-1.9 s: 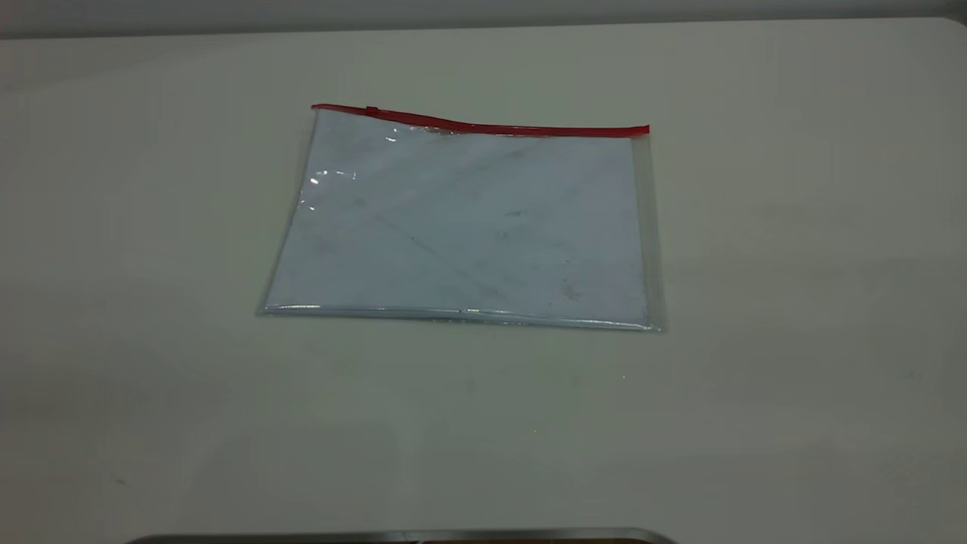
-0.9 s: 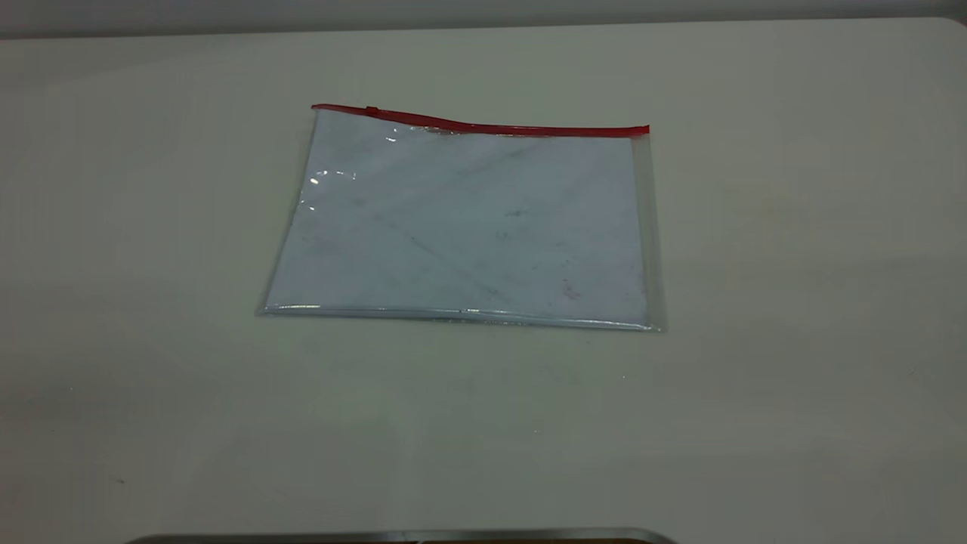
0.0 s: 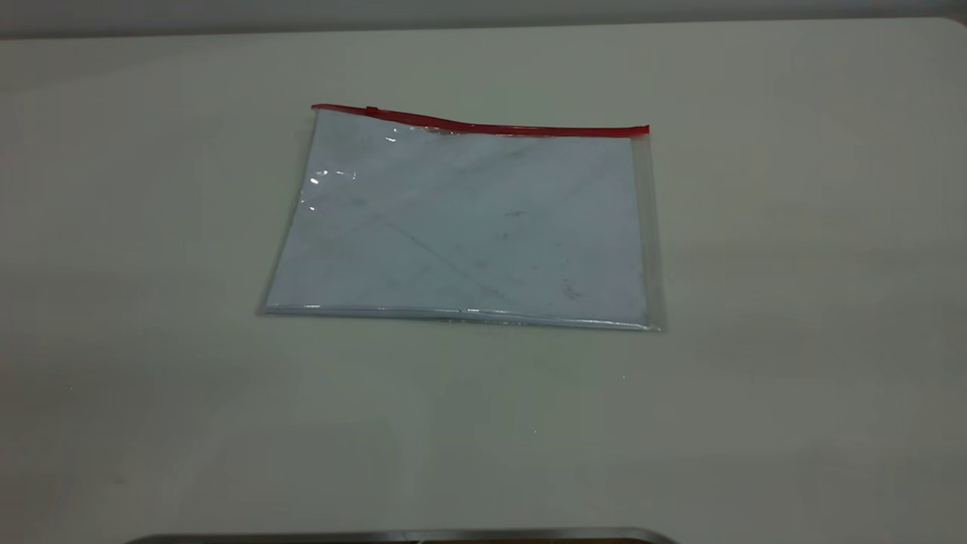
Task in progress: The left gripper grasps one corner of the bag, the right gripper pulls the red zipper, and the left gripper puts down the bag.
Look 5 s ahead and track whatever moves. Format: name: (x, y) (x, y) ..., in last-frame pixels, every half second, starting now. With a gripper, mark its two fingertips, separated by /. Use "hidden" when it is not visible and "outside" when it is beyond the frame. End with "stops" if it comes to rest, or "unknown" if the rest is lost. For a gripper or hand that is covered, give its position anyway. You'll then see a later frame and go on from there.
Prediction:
clear document bag with red zipper: (467, 222) (467, 222) (467, 222) (467, 222) (467, 222) (467, 221) (460, 217) (429, 244) (415, 285) (426, 287) (426, 287)
robot's left gripper: outside outside outside (116, 50)/(166, 46) (266, 125)/(298, 119) (329, 155)/(357, 153) (358, 120)/(360, 120) (326, 117)/(325, 118) (350, 126)/(349, 128) (359, 127)/(359, 129) (359, 127)/(359, 129)
robot's right gripper: outside outside outside (520, 24)/(566, 23) (520, 37)/(565, 37) (521, 35)/(566, 35) outside outside (373, 72)/(401, 75) (380, 86)/(408, 85) (391, 79)/(421, 78)

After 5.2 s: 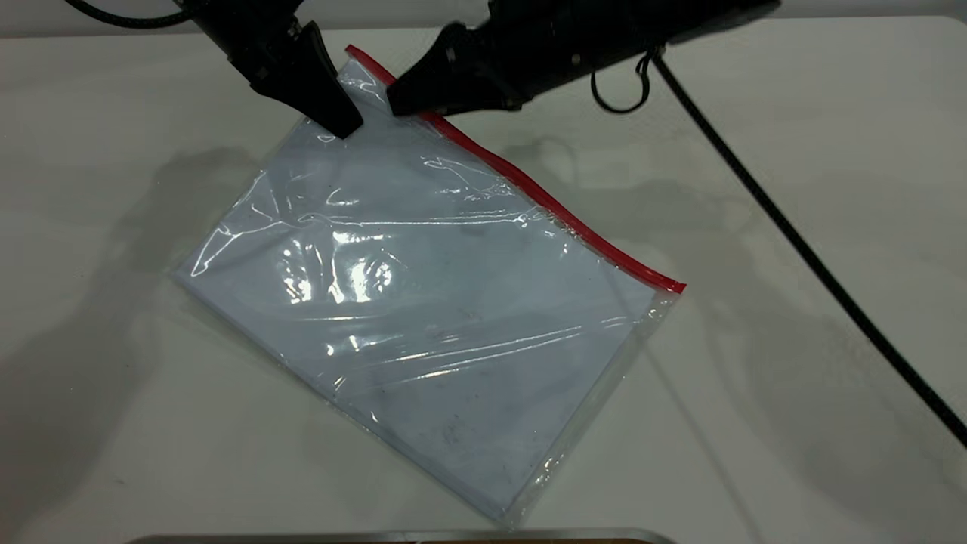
clear document bag with red zipper: (426, 287) (426, 287) (426, 287) (426, 281) (418, 258) (396, 228) (392, 208) (401, 199) (399, 197) (398, 195) (438, 231)
robot's left gripper: (359, 127)/(359, 129) (359, 126)/(359, 129) (359, 127)/(359, 129) (359, 128)/(358, 130) (364, 77)/(364, 79) (363, 50)/(363, 51) (346, 27)/(346, 29) (348, 23)/(348, 24) (348, 22)/(348, 24) (343, 22)/(343, 23) (393, 84)/(396, 83)
robot's right gripper: (391, 97)/(421, 99) (383, 89)/(404, 93) (390, 95)/(400, 97) (396, 96)/(398, 97) (420, 78)/(422, 78) (449, 84)/(451, 84) (555, 190)/(556, 188) (634, 238)/(635, 237) (642, 240)/(645, 238) (586, 107)/(604, 101) outside

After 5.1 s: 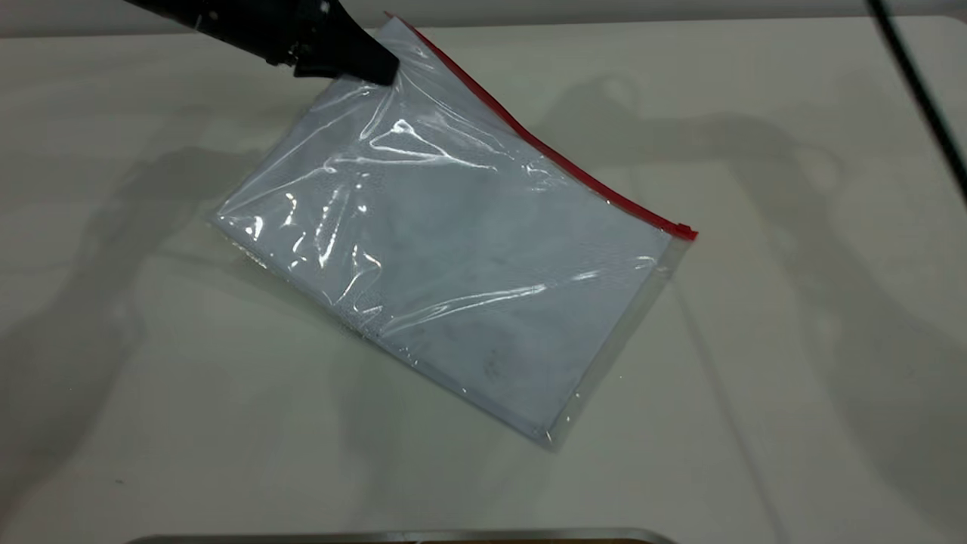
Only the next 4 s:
clear document bag with red zipper: (449, 240) (456, 263) stops
robot's left gripper: (393, 75)/(398, 73) outside outside outside outside outside outside outside outside

